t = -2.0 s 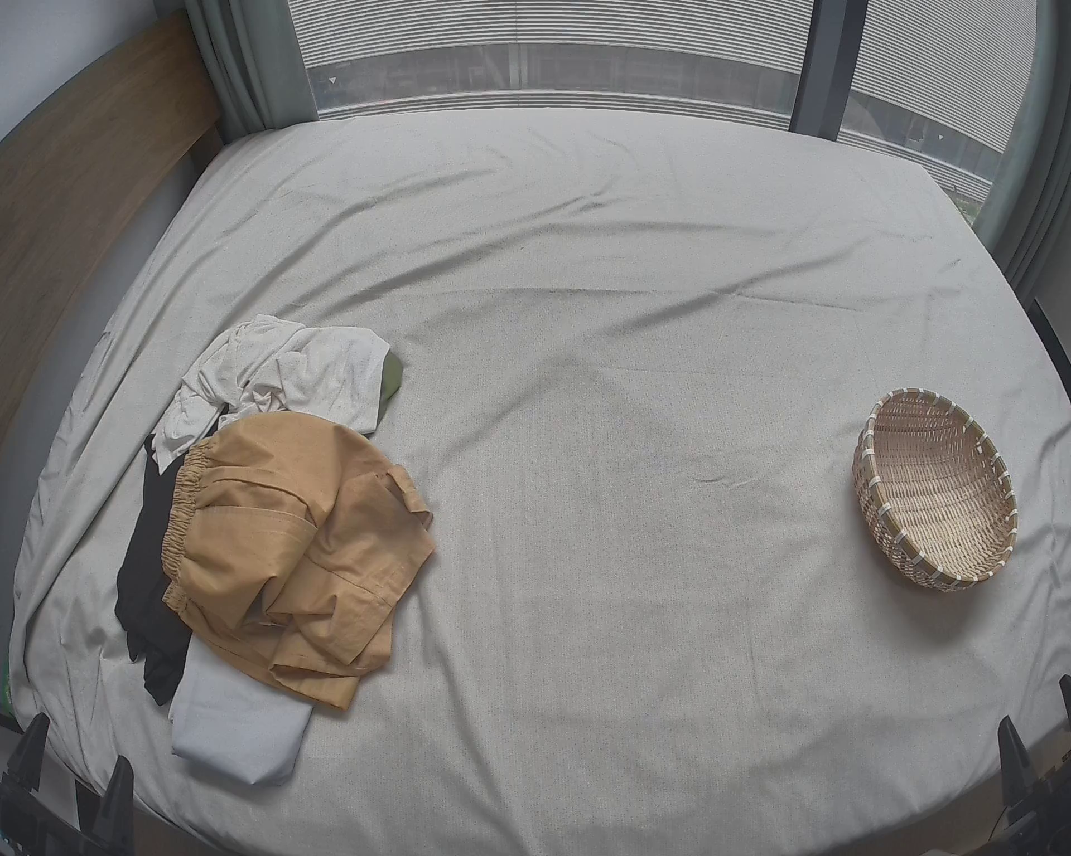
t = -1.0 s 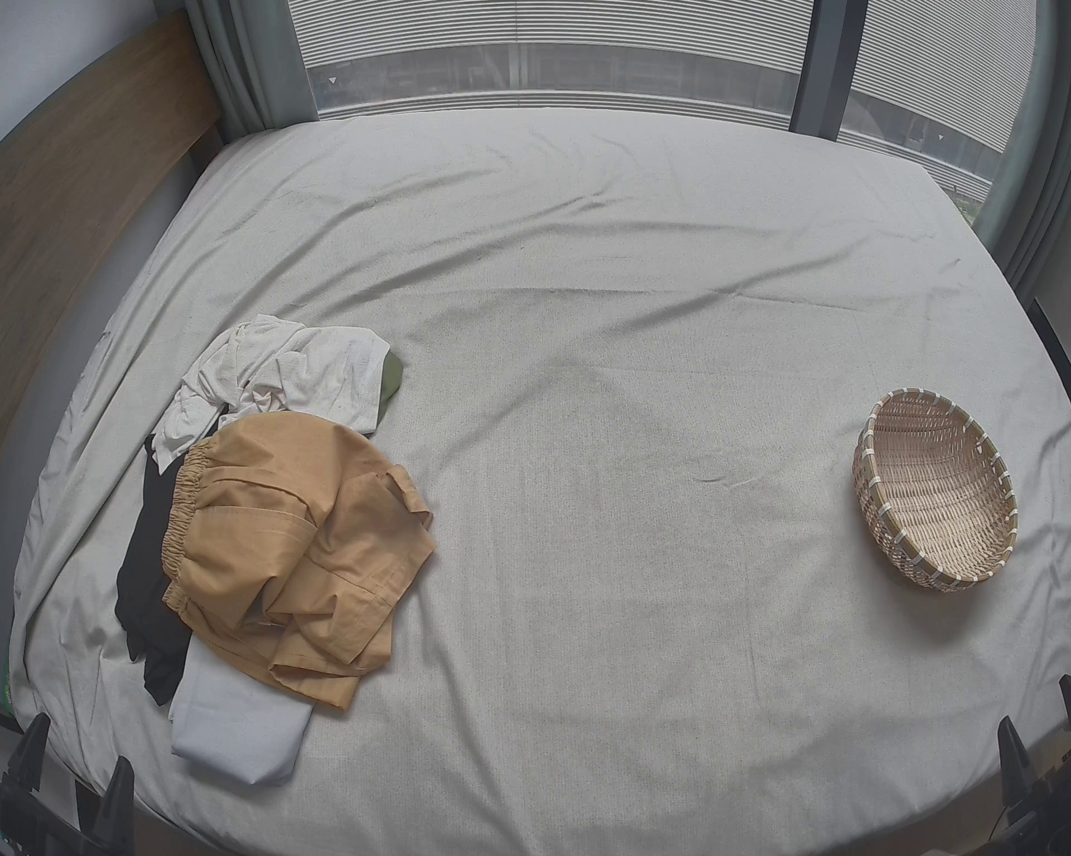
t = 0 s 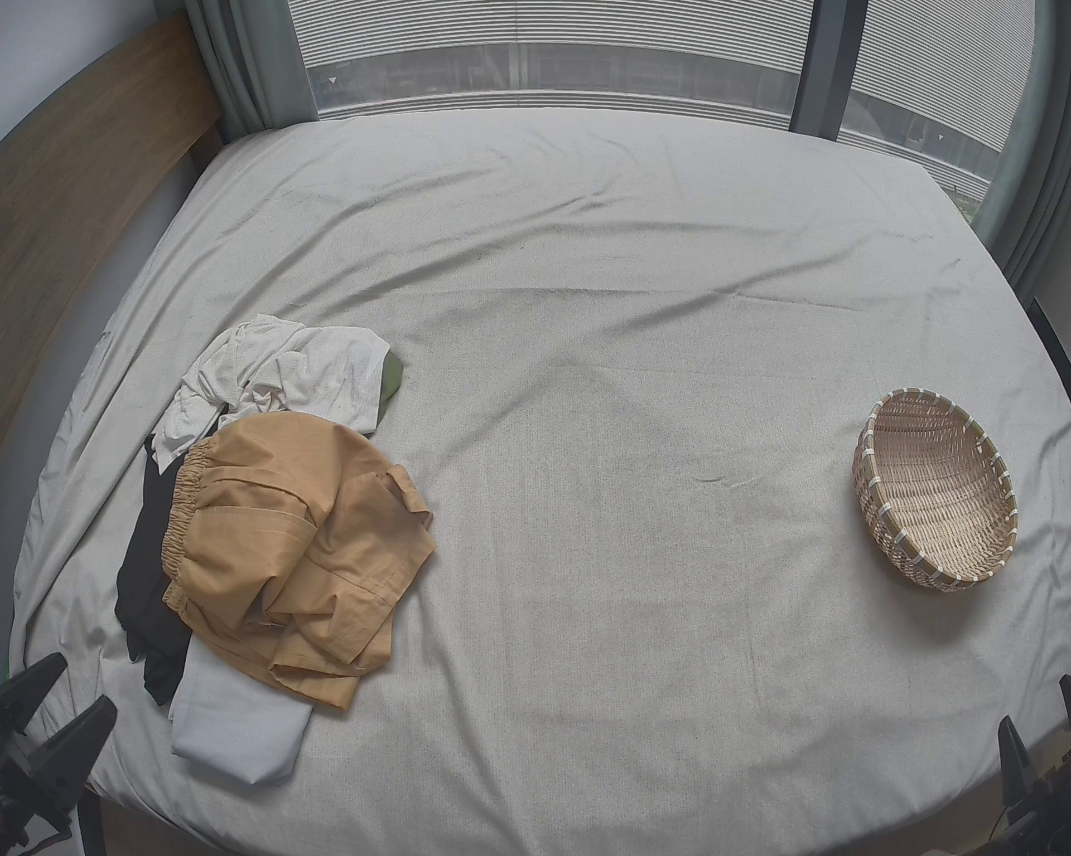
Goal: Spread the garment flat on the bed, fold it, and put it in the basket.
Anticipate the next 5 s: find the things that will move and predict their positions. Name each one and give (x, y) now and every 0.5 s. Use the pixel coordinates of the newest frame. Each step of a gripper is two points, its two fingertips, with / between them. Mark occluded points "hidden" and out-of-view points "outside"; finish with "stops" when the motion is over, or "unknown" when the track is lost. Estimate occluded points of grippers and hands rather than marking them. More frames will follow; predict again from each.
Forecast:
tan drawstring shorts: (296, 552) (296, 552) (296, 552) (296, 552) (296, 552) (296, 552) (296, 552) (296, 552) (298, 550) (303, 550) (325, 557)
robot's left gripper: (70, 654)/(114, 696) (154, 643)/(212, 664) (226, 675)/(293, 683) (257, 683)/(327, 684) (276, 699)/(346, 697) (294, 707)/(362, 703) (304, 695)/(371, 690) (311, 660)/(374, 648) (333, 651)/(363, 645) (375, 636)/(379, 635) (420, 641)/(424, 640)

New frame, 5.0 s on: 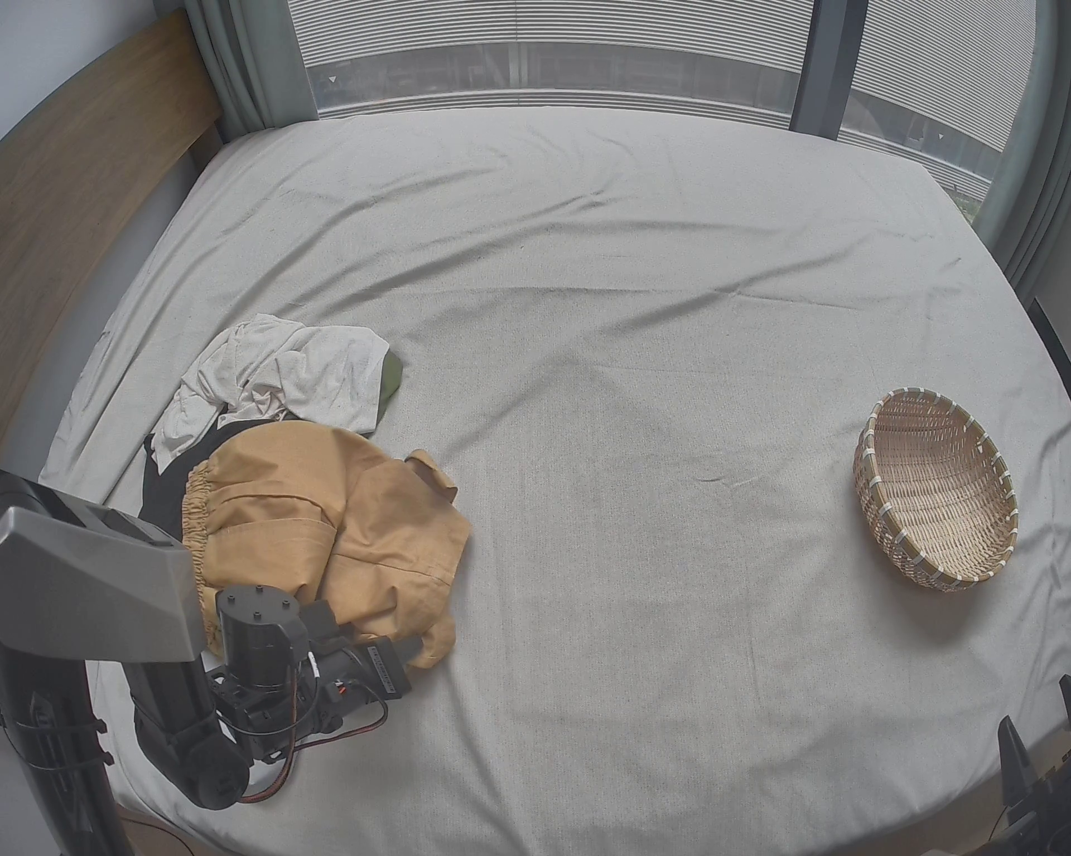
tan drawstring shorts: (325, 557) (372, 579) (432, 602) (489, 619) (530, 630) (549, 638) (547, 644) stops
robot's left gripper: (420, 641)/(424, 640) (485, 650)/(489, 649) (561, 664)/(566, 665) (625, 673)/(630, 674) (668, 681)/(673, 682) (684, 692)/(689, 693) (650, 694)/(715, 705) (613, 738)/(696, 757) (542, 726)/(633, 757) (400, 658)/(471, 671) (342, 659)/(406, 656)

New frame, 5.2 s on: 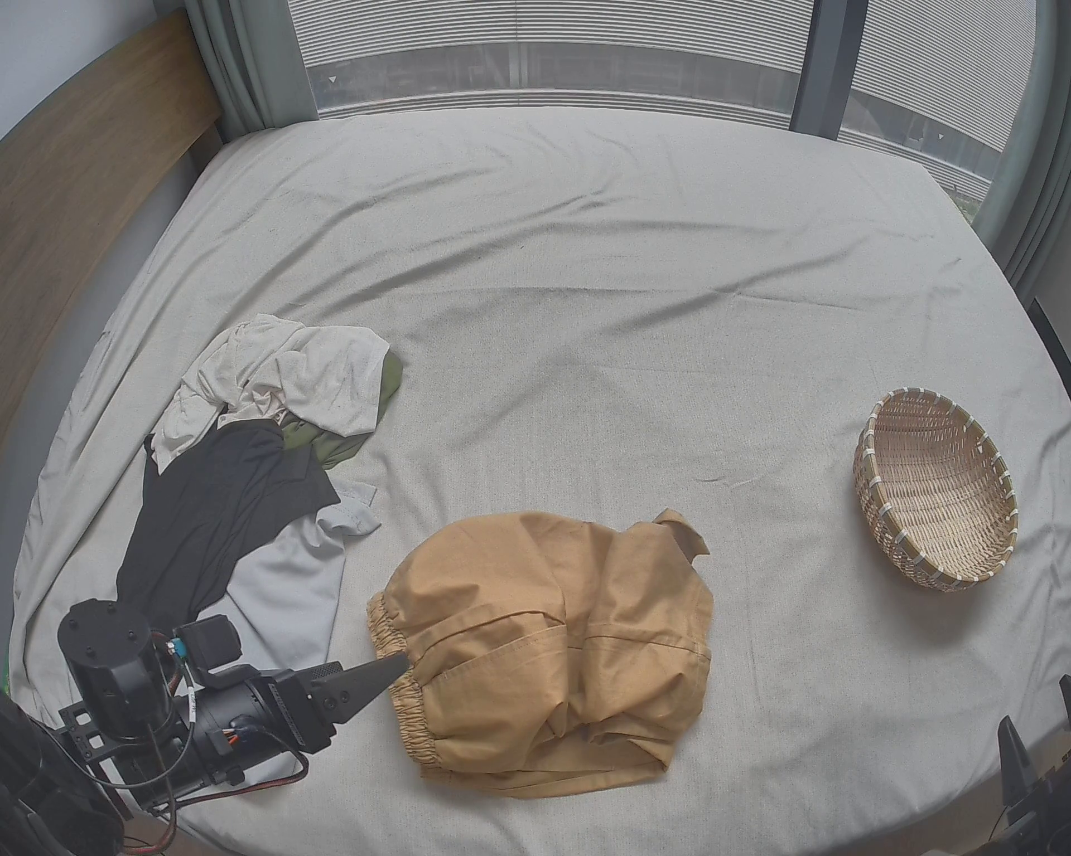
robot's left gripper: (340, 666)/(404, 661) (359, 676)/(424, 667) (399, 673)/(466, 664) (422, 658)/(485, 643) (426, 625)/(489, 607) (431, 632)/(482, 619) (436, 602)/(440, 601) (412, 528)/(415, 527) (398, 524)/(401, 523) (381, 526)/(384, 525) (389, 533)/(392, 532)
robot's right gripper: (1010, 713)/(1066, 675) (1010, 713)/(1066, 675) (1010, 713)/(1066, 675) (1010, 713)/(1066, 675) (1010, 713)/(1066, 675) (1010, 713)/(1066, 675) (1010, 713)/(1066, 674) (1009, 714)/(1067, 673) (1008, 715)/(1067, 672) (1049, 679)/outside (1050, 570)/outside

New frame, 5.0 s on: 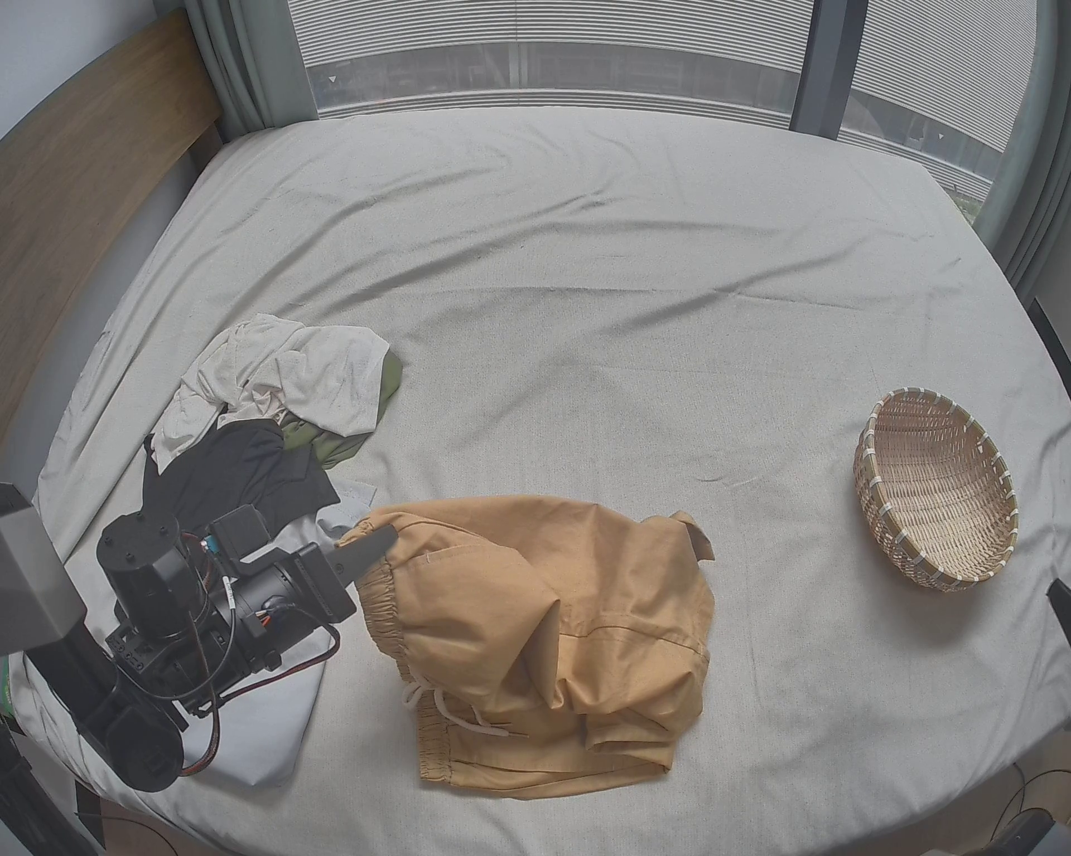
robot's left gripper: (389, 533)/(392, 532) (390, 536)/(393, 535) (388, 534)/(391, 533) (379, 528)/(381, 527) (372, 525)/(375, 524) (364, 522)/(366, 521) (359, 516)/(361, 515) stops
robot's right gripper: (1050, 570)/outside (933, 516)/(957, 521) (836, 556)/(876, 563) (763, 590)/(808, 606) (714, 620)/(762, 639) (674, 630)/(720, 651) (649, 642)/(694, 664) (654, 625)/(692, 650) (675, 603)/(707, 630) (677, 562)/(704, 589) (656, 563)/(686, 590)

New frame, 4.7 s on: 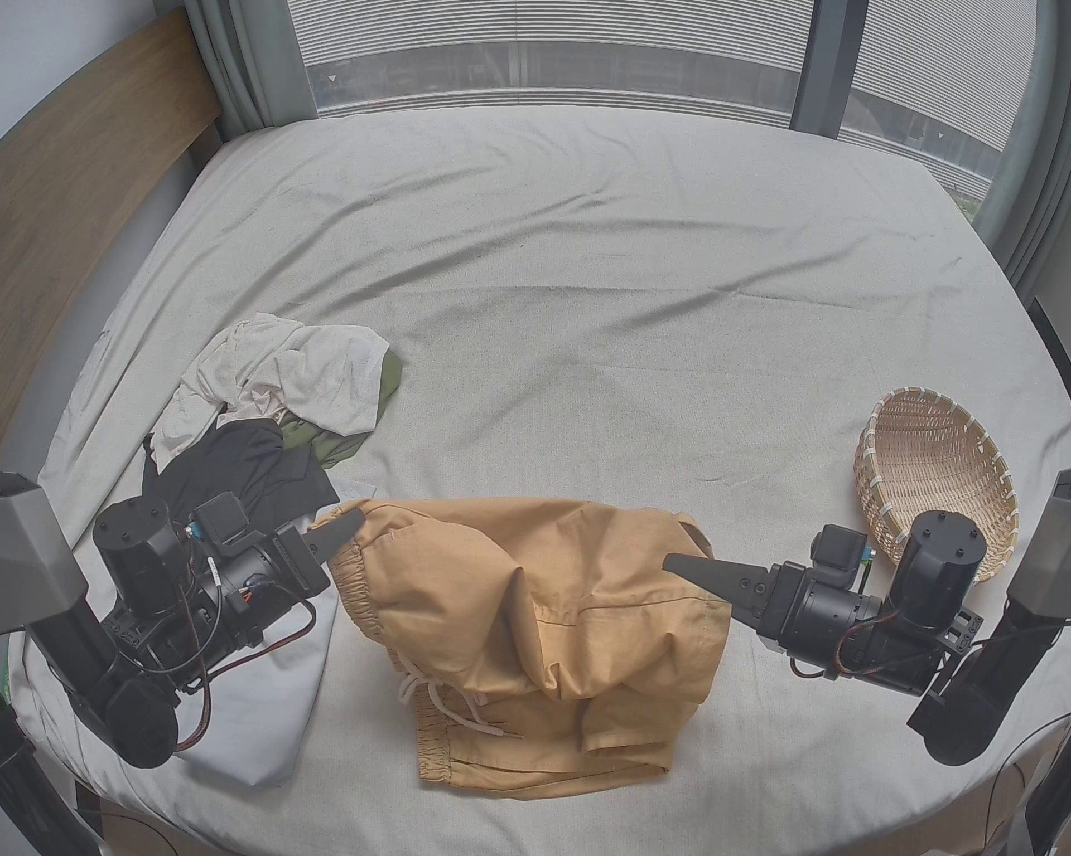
tan drawstring shorts: (535, 629) (535, 629) (535, 629) (537, 629) (537, 627) (542, 612) (555, 589) (562, 576) (569, 564) (573, 558) (578, 549)
robot's left gripper: (357, 516)/(360, 515) (357, 515)/(360, 514) (357, 513)/(360, 512) (357, 513)/(360, 511) (358, 511)/(361, 509) (359, 470)/(362, 469) (370, 453)/(372, 451) (353, 429)/(356, 427) (345, 417)/(347, 416) (341, 416)/(344, 415) (335, 414)/(338, 412)
robot's right gripper: (668, 556)/(695, 584) (647, 568)/(679, 594) (630, 582)/(665, 605) (647, 591)/(654, 596) (651, 595)/(653, 596) (690, 544)/(691, 545) (770, 464)/(771, 465) (795, 438)/(796, 439) (827, 418)/(828, 420) (840, 398)/(840, 400) (861, 383)/(861, 385)

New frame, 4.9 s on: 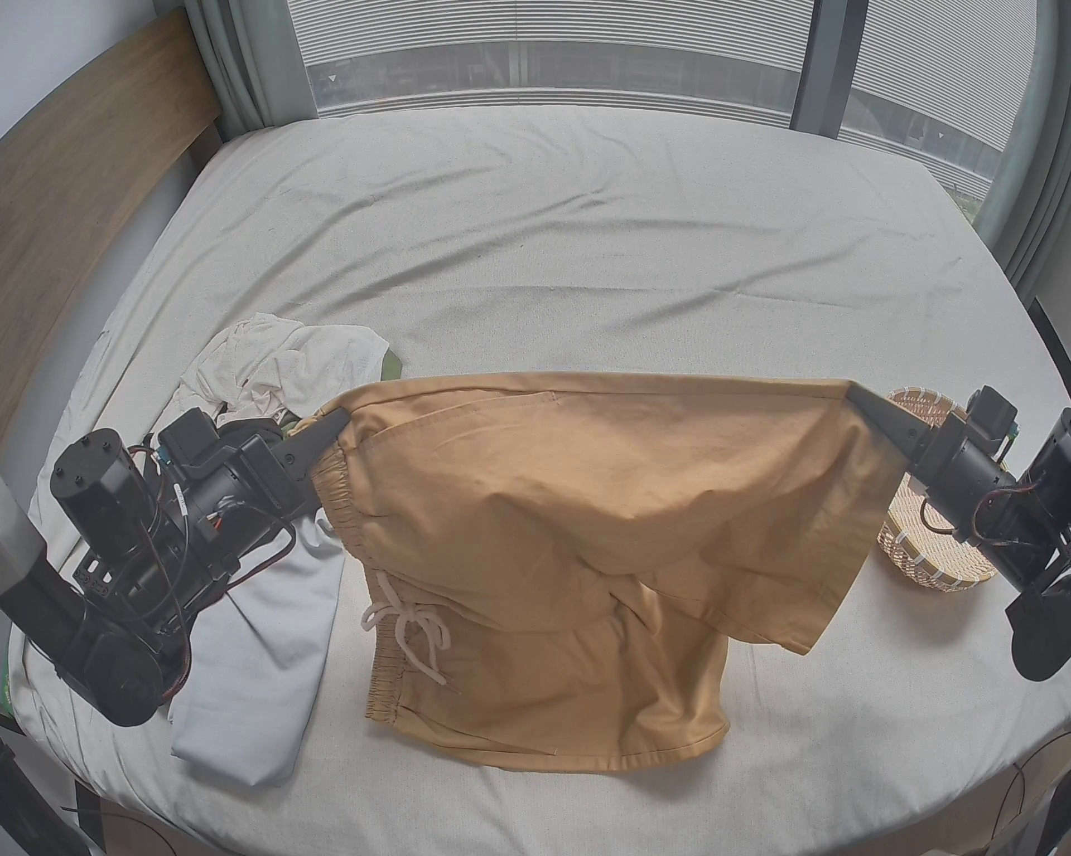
tan drawstring shorts: (577, 550) (579, 547) (583, 531) (586, 520) (584, 521) (582, 527) (586, 520) (586, 508) (580, 509) (572, 512) (563, 527)
robot's left gripper: (338, 415)/(340, 413) (331, 409)/(333, 407) (322, 388)/(324, 386) (312, 372)/(314, 370) (307, 376)/(309, 375) (307, 378)/(309, 377) (333, 375)/(336, 374) (352, 350)/(354, 348) (365, 329)/(367, 327) (376, 326)/(378, 324) (375, 354)/(412, 319)
robot's right gripper: (858, 384)/(859, 386) (866, 374)/(866, 376) (879, 356)/(879, 357) (896, 333)/(896, 335) (895, 345)/(895, 346) (897, 351)/(897, 352) (886, 327)/(887, 328) (844, 310)/(845, 312) (820, 306)/(820, 308) (808, 307)/(809, 308) (798, 303)/(818, 328)

